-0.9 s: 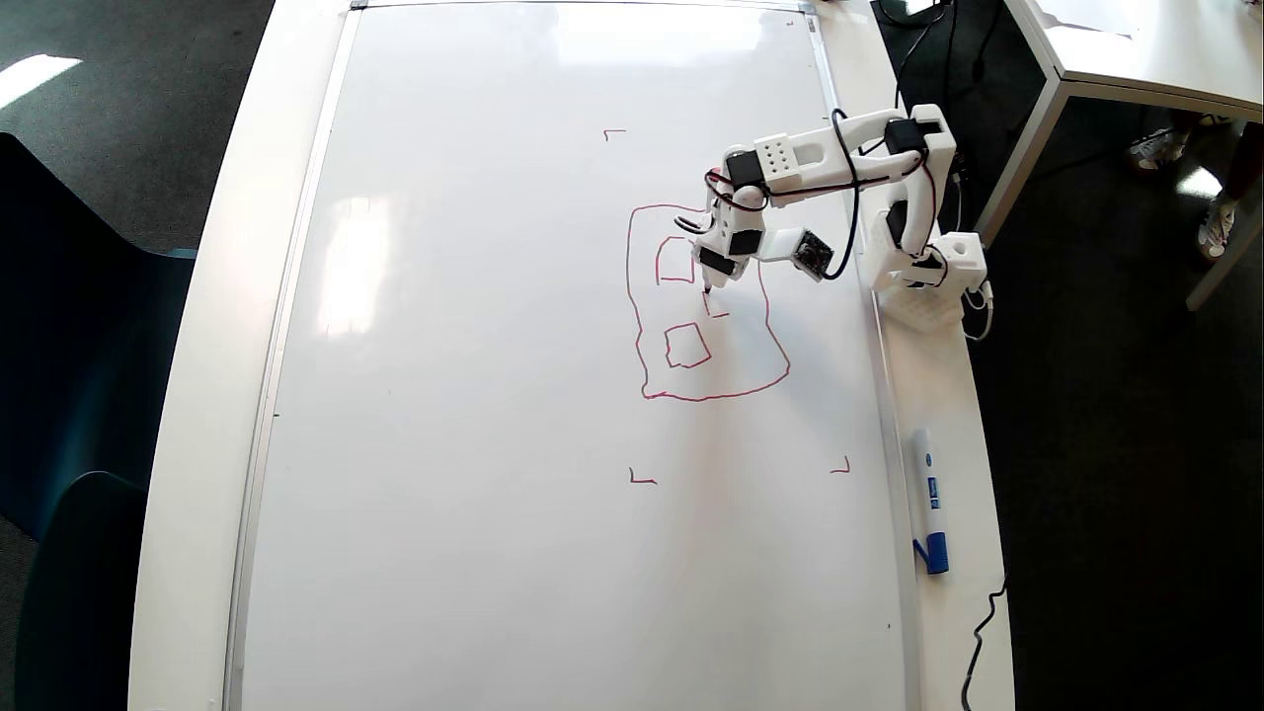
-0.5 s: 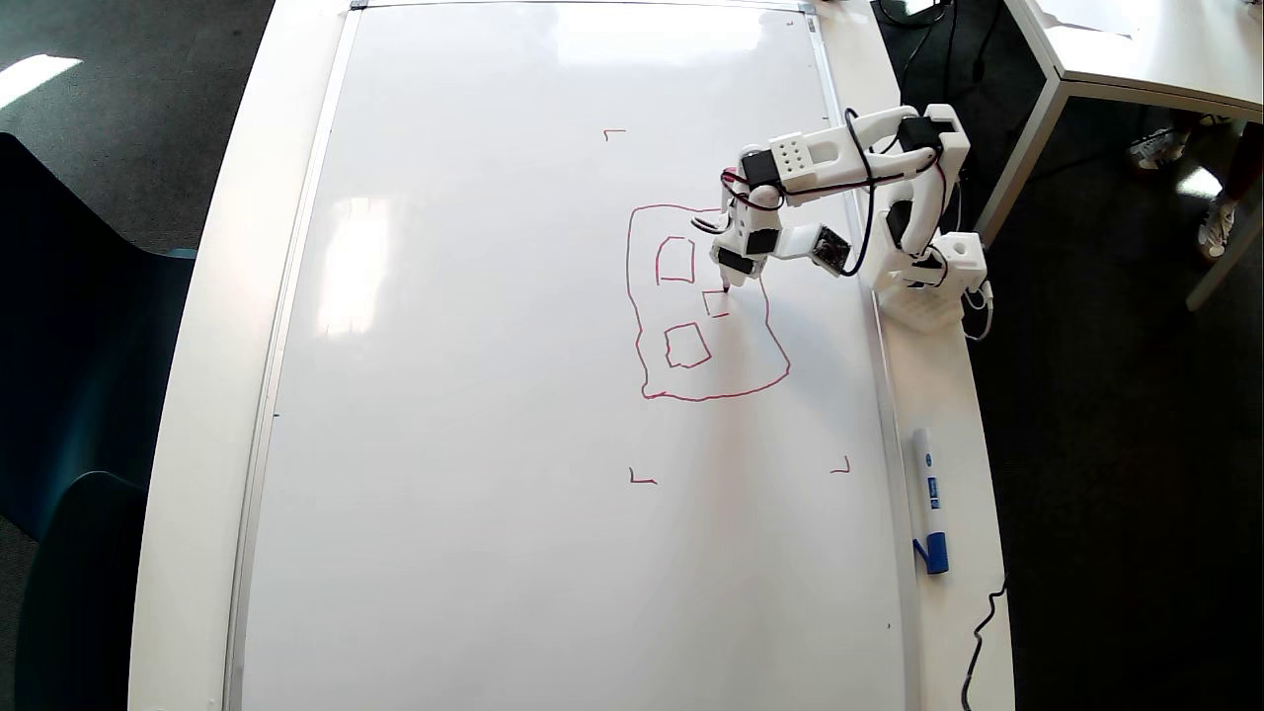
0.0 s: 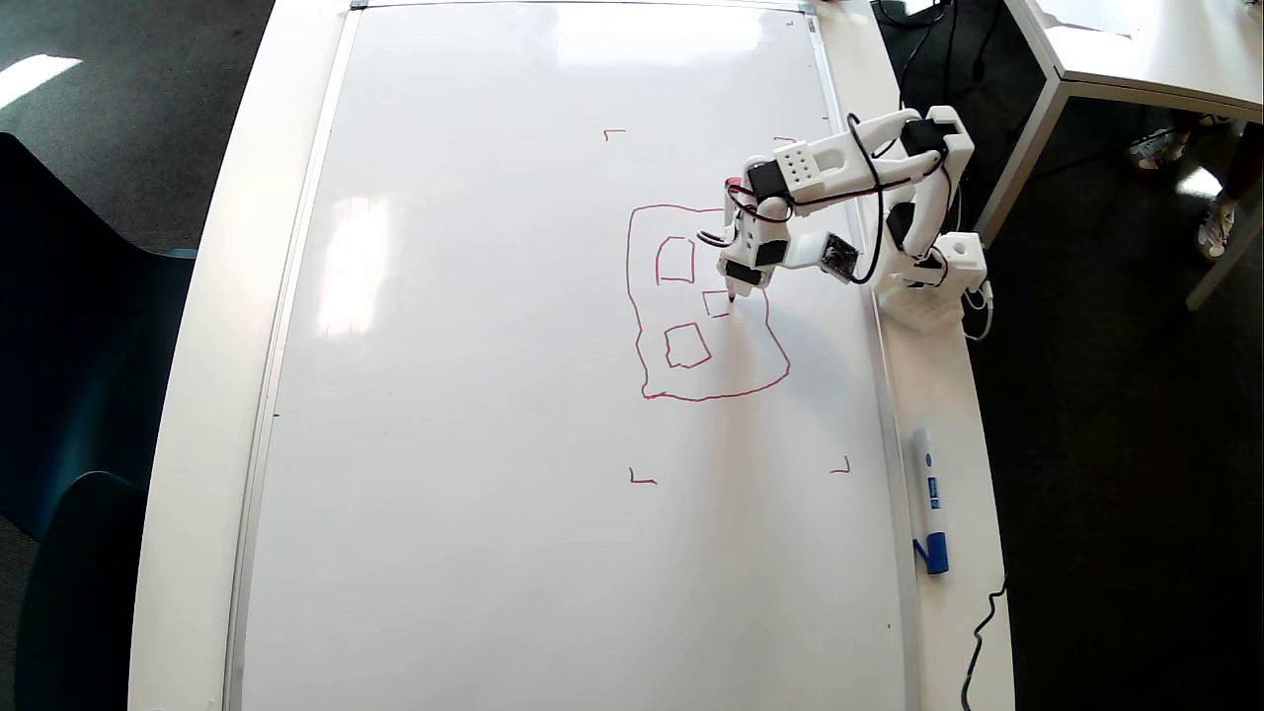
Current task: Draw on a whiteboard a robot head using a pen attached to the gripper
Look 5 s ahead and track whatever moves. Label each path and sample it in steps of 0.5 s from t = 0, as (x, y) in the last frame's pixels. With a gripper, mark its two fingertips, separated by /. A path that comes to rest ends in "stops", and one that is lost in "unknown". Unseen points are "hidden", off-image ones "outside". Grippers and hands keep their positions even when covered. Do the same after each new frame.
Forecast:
red whiteboard marker: (733, 239) (734, 247) (724, 227) (678, 220) (658, 228) (646, 239) (631, 249) (614, 259) (600, 265) (598, 245) (602, 238)
gripper: (751, 294)/(750, 294) (753, 301)/(753, 301) (747, 292)/(747, 292) (688, 273)/(688, 273) (656, 293)/(655, 293) (656, 300)/(656, 300) (631, 305)/(631, 305) (609, 309)/(609, 309) (602, 331)/(602, 331) (591, 298)/(591, 298) (612, 295)/(612, 295)

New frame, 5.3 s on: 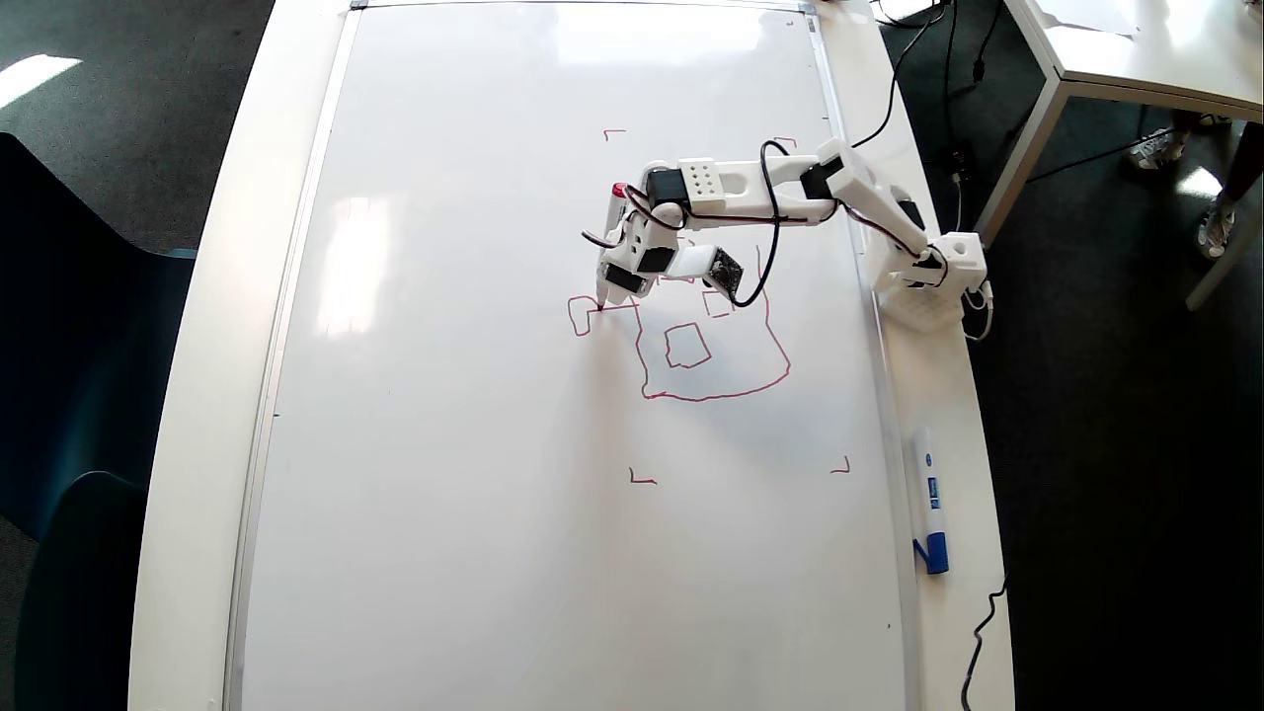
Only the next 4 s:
red whiteboard marker: (610, 245) (606, 241) (641, 174) (704, 107) (762, 50) (802, 30) (863, 41) (939, 68) (962, 87)
gripper: (624, 307)/(624, 307) (615, 307)/(615, 307) (599, 225)/(599, 225) (668, 158)/(668, 158) (702, 100)/(702, 100) (770, 9)/(770, 9) (895, 6)/(895, 5) (1007, 65)/(1007, 65) (1020, 78)/(1020, 78)

